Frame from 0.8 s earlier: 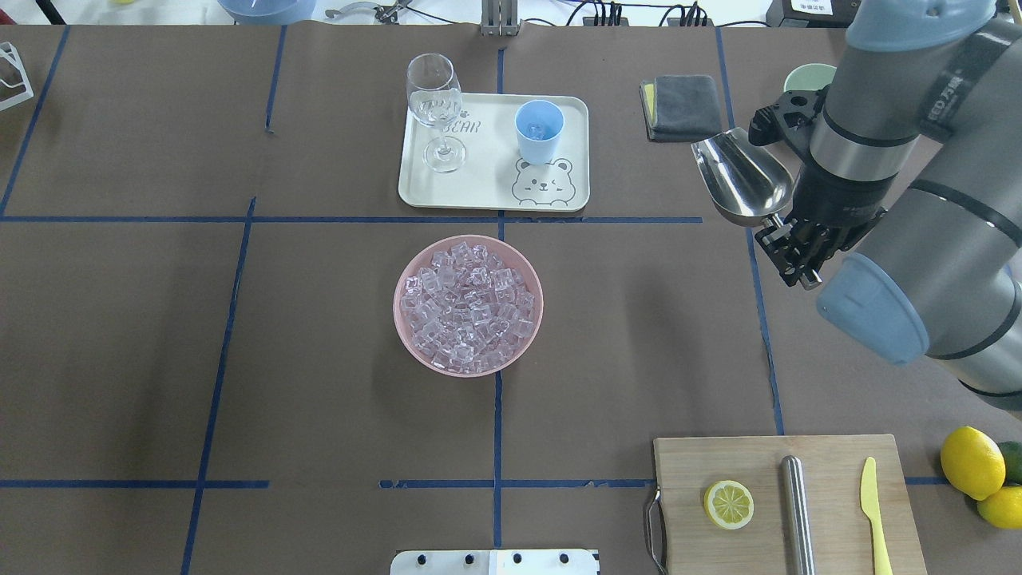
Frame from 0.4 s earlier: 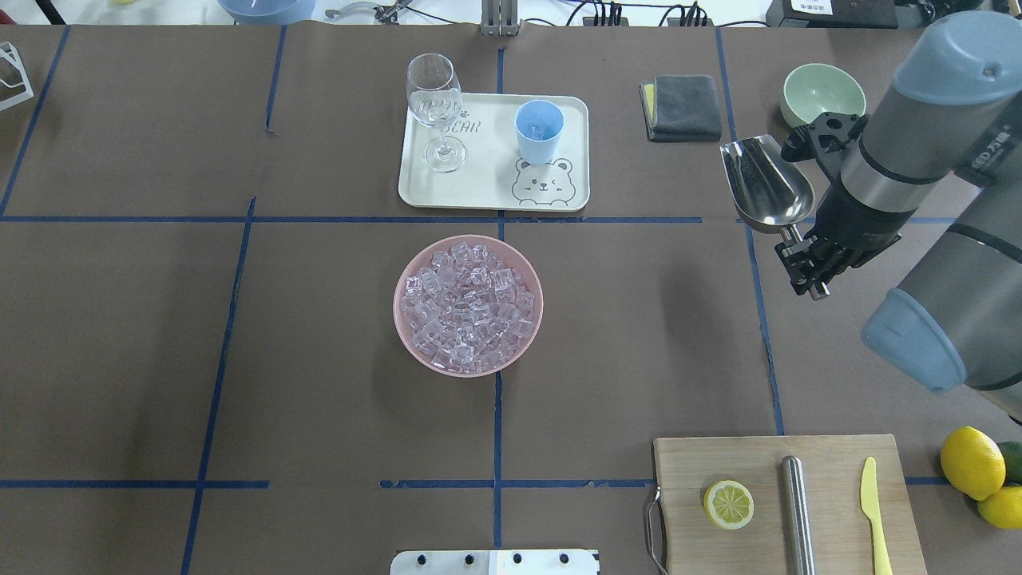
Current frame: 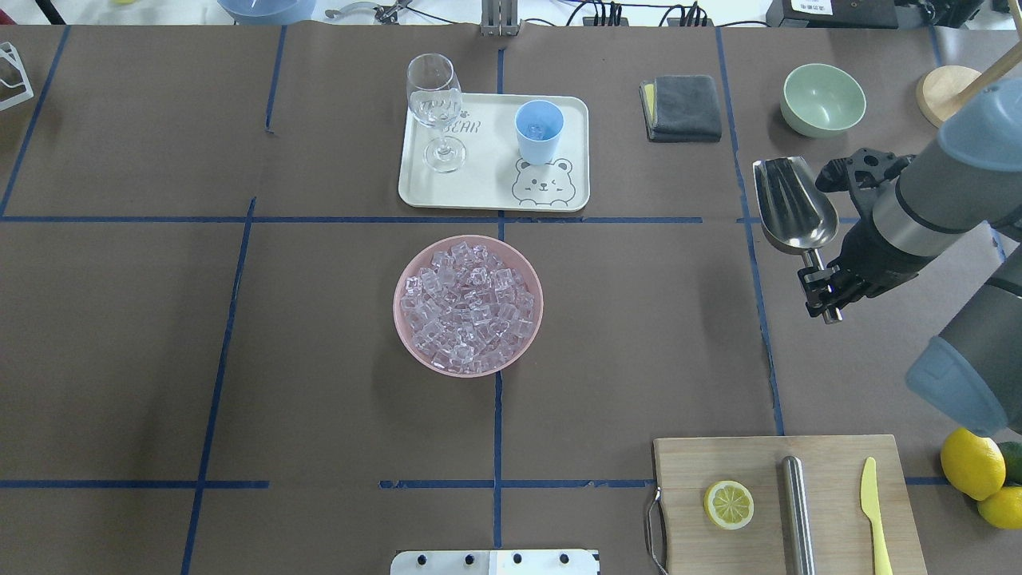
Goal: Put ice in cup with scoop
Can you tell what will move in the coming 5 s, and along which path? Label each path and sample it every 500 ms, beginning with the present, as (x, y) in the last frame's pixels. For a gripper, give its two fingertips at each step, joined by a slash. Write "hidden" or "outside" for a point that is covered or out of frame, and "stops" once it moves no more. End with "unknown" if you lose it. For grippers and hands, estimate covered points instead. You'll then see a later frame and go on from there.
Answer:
metal scoop: (798, 219) (800, 262) (801, 289) (806, 304) (803, 314) stops
robot's right gripper: (809, 311)/(824, 309) (807, 351)/(821, 350) (802, 377)/(817, 377) (814, 389)/(828, 388) (808, 403)/(822, 402) (806, 406)/(820, 405) (793, 404)/(830, 401) (793, 357)/(855, 354) (875, 268)/(936, 258) outside outside

